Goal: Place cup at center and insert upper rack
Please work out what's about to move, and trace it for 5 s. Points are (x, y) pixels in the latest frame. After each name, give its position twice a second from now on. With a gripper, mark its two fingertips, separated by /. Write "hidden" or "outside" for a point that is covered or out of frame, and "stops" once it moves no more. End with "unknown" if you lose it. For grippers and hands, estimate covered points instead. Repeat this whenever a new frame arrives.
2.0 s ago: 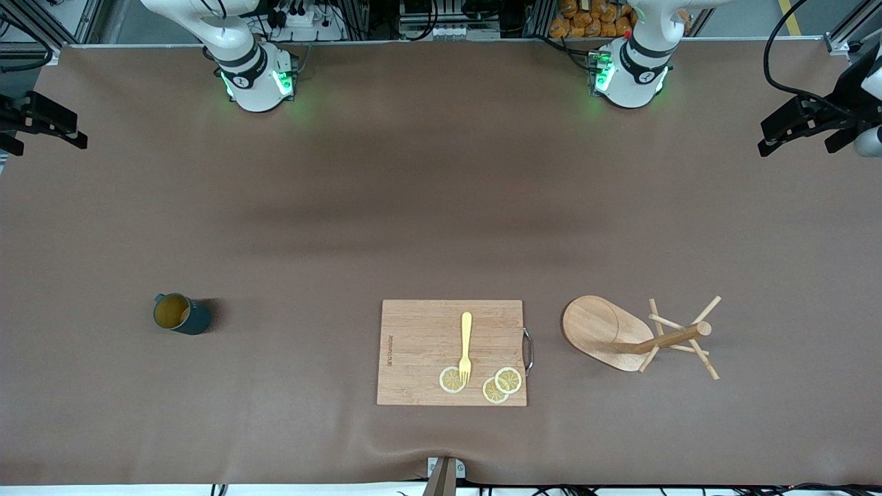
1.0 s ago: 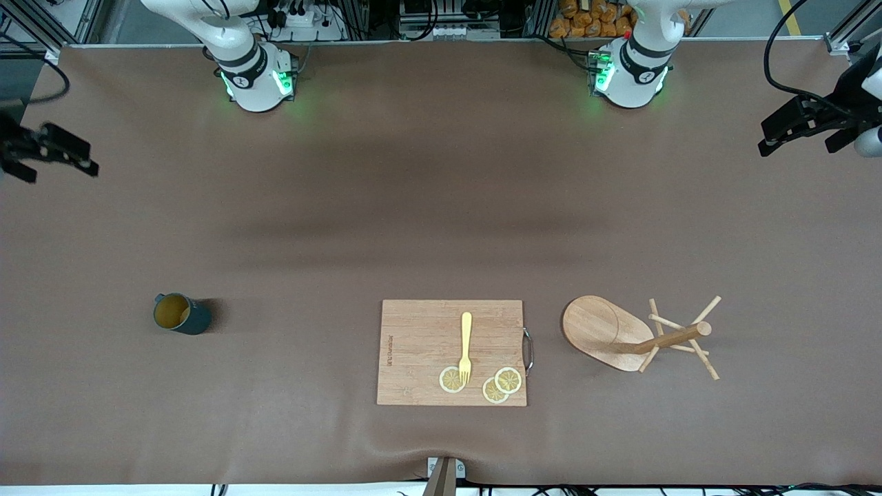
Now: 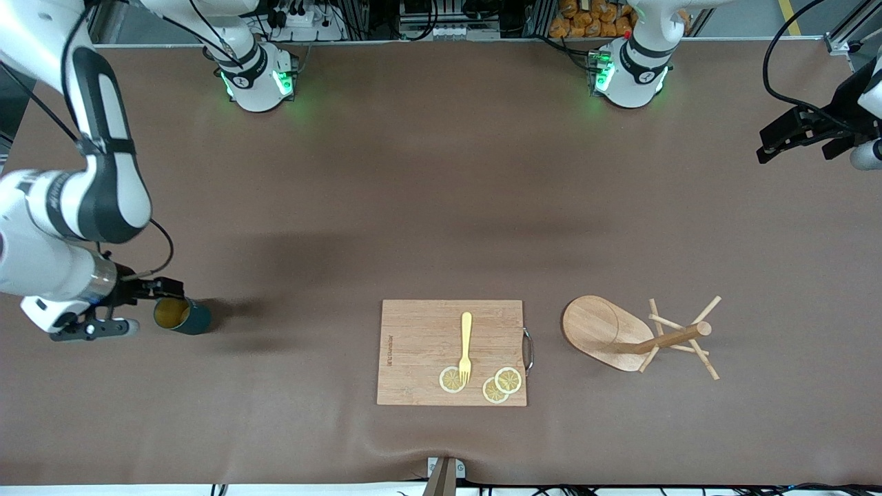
dark teal mug: (181, 314) (181, 314) (181, 314) (186, 315) (191, 316) (229, 315) (311, 289) (397, 242) (433, 220) (437, 214) (442, 209)
robot's right gripper: (134, 299)/(178, 295) (156, 319)/(196, 315) (169, 315)/(207, 313) (184, 312)/(209, 310) (199, 311)/(201, 311) (229, 312)/(231, 311) (327, 286)/(328, 286) (413, 234)/(415, 233) (444, 200)/(446, 199) (444, 199)/(446, 198) (452, 194)/(453, 193)

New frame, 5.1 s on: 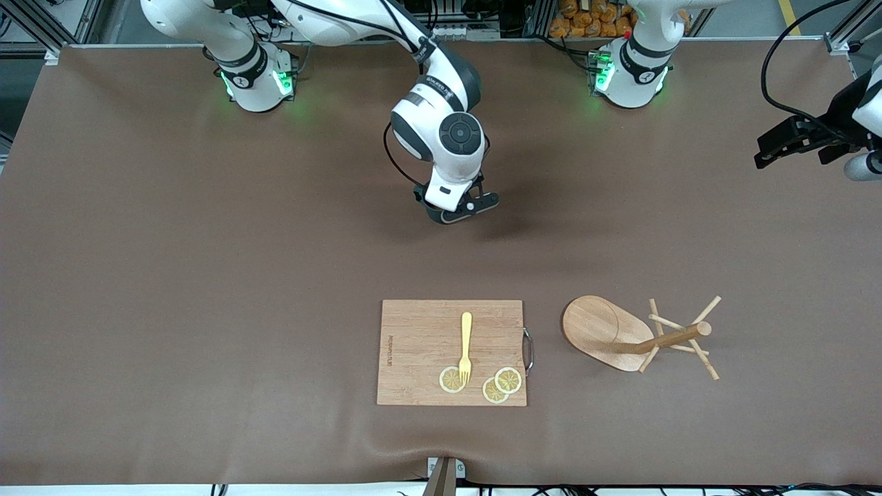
robot's left gripper: (759, 164)/(818, 159) (758, 165)/(817, 160) (756, 165)/(815, 160) (703, 163)/(760, 156) (575, 148)/(627, 133) (452, 159)/(498, 140) (403, 153)/(445, 135) (382, 175)/(419, 158) (385, 189)/(417, 171) (393, 195)/(422, 176) (402, 201)/(428, 182)
robot's right gripper: (453, 194)/(454, 193) (453, 202)/(463, 198) (449, 206)/(478, 195) (366, 202)/(413, 193) (151, 209)/(204, 207) (33, 214)/(95, 215) (35, 215)/(95, 217) (64, 217)/(118, 217) (58, 203)/(112, 204) (48, 185)/(104, 186) (43, 175)/(99, 175)

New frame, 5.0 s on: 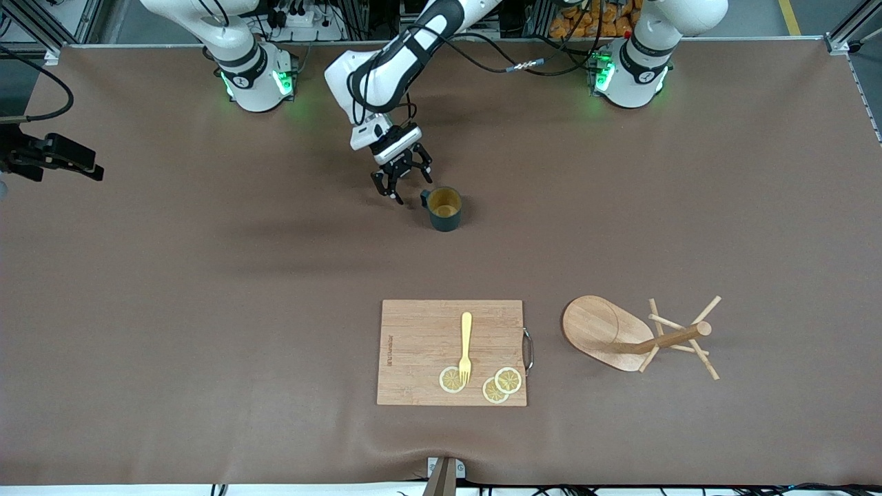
dark teal mug: (442, 208) (442, 208) (442, 208) (443, 209) (444, 211) (445, 212) (443, 214) (439, 216) (440, 218) (448, 223) (475, 236)
robot's left gripper: (402, 201)/(428, 182) (408, 208)/(432, 188) (413, 210)/(433, 193) (419, 215)/(436, 199) (424, 216)/(437, 203) (428, 213)/(434, 207) (427, 215)/(432, 210) (417, 215)/(421, 209) (410, 217)/(414, 211) (416, 220)/(420, 212) (439, 228)/(443, 219)

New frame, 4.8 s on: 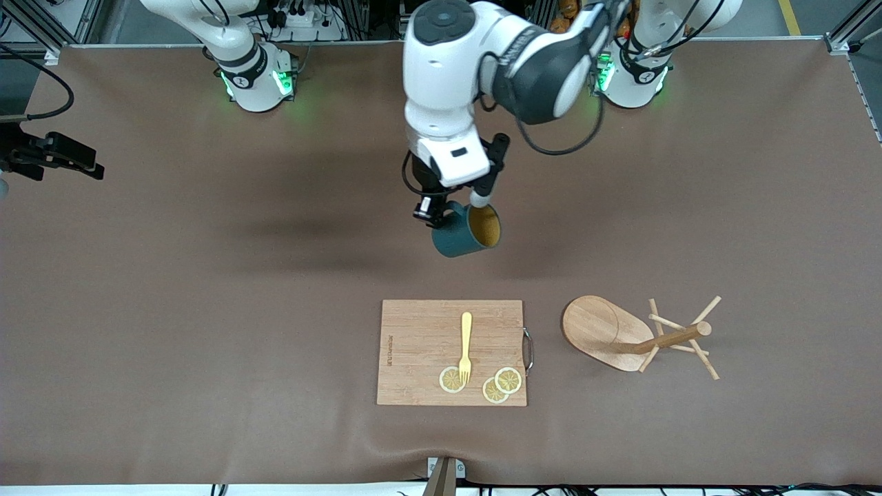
dark teal mug: (464, 230) (498, 249) (539, 262) (585, 271) (616, 275) (628, 282) (628, 293) (631, 301) (637, 308) (642, 314) (647, 318)
robot's left gripper: (431, 225)/(435, 216) (461, 240)/(464, 230) (504, 259)/(506, 248) (564, 269)/(566, 257) (612, 263)/(613, 251) (628, 269)/(629, 258) (630, 284)/(631, 273) (642, 295)/(643, 284) (641, 301)/(640, 290) (648, 306)/(647, 295) (652, 310)/(651, 299)

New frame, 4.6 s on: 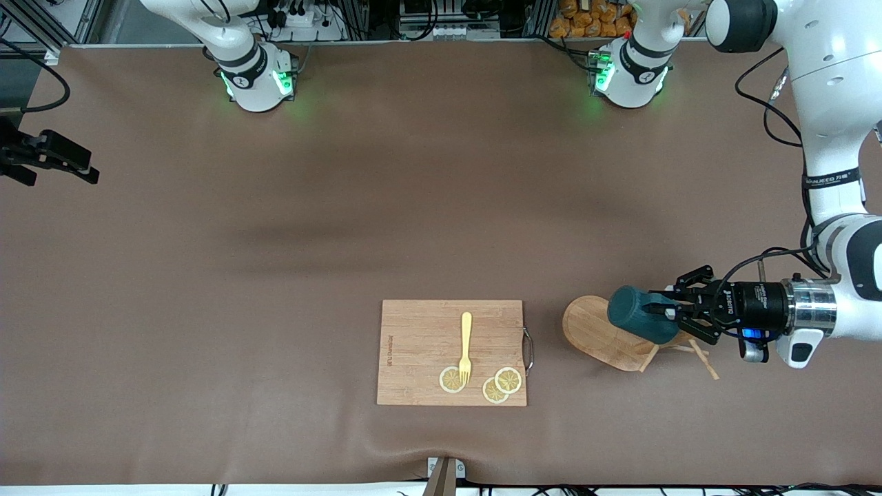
robot's left gripper: (649, 307)/(649, 296) (653, 311)/(652, 300) (660, 317)/(659, 306) (660, 319)/(658, 309) (659, 321)/(657, 311) (661, 325)/(658, 309) (676, 340)/(667, 293) (692, 338)/(680, 289) (739, 304)/(722, 253) (761, 261)/(751, 222) (741, 211)/(770, 191)

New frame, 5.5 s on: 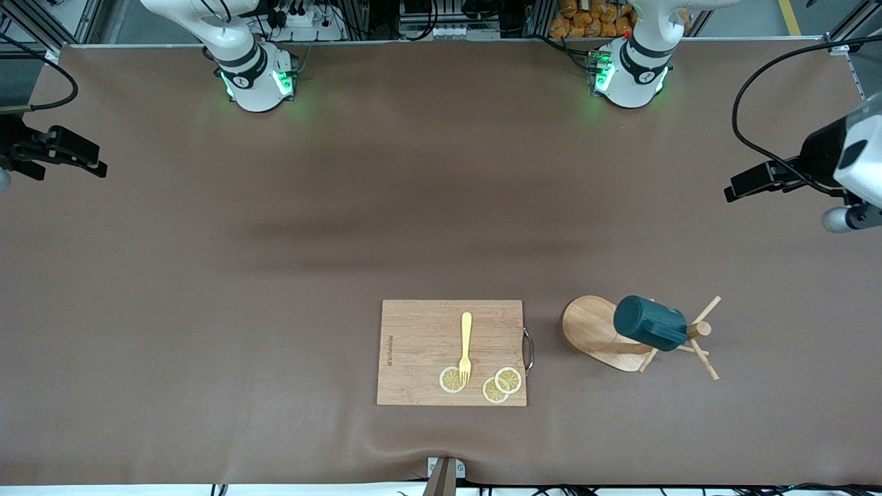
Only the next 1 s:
robot's left gripper: (729, 196)/(780, 187) (726, 179)/(780, 172) (723, 162)/(778, 156)

